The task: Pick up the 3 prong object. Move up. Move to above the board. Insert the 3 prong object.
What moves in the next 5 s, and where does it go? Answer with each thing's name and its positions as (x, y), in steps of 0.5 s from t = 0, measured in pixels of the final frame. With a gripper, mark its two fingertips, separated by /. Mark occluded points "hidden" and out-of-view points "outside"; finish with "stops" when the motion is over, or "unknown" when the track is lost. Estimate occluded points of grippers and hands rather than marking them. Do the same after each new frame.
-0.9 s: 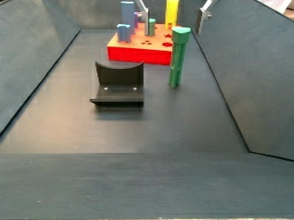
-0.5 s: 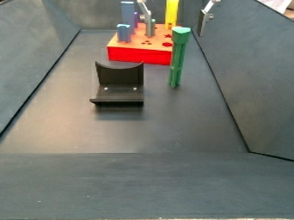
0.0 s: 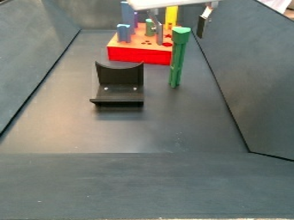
green three-prong peg: (178, 56) (178, 56) (178, 56) (177, 55) (177, 54) (177, 49) (176, 35) (166, 17) (159, 11) hidden hidden
gripper: (162, 43)/(197, 37) (167, 44)/(196, 36) (167, 50)/(194, 41) (175, 47)/(187, 43) (174, 45)/(187, 41) (175, 43)/(187, 40) (178, 22)/(191, 19) outside outside outside outside

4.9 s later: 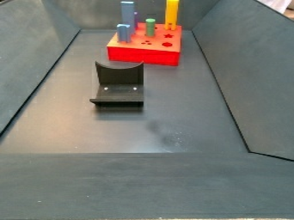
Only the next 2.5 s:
green three-prong peg: hidden (159, 2) (146, 11) (146, 16) (146, 20) (146, 24)
gripper: outside outside outside outside/(151, 0) (140, 7)/(152, 8) (140, 19)/(151, 21)

